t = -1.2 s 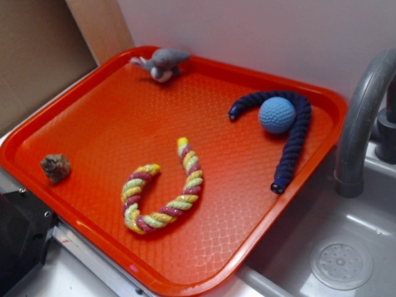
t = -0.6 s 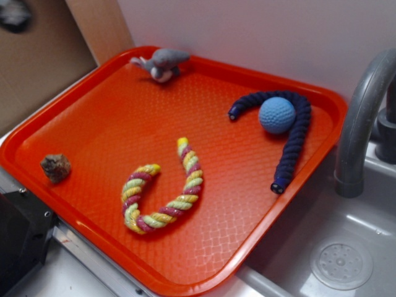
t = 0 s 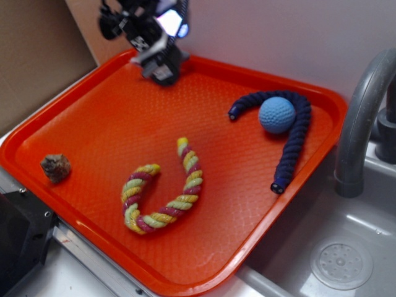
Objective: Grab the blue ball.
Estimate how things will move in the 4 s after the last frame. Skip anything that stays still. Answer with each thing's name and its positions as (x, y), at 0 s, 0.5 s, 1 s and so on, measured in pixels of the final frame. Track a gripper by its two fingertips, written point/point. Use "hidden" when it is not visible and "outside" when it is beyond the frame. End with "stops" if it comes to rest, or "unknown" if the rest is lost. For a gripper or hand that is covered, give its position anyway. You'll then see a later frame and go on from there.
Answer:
blue dimpled ball: (277, 115) (277, 115) hidden (277, 115) (277, 115) (277, 115) (277, 115) (275, 111) (247, 92)
black robot gripper: (171, 81)/(183, 33) (239, 136)/(257, 87) (280, 145)/(292, 93) (266, 136)/(274, 86) (255, 138)/(263, 86) (257, 140)/(267, 89) (260, 142)/(271, 93) (263, 139)/(274, 95) (236, 122)/(250, 78)

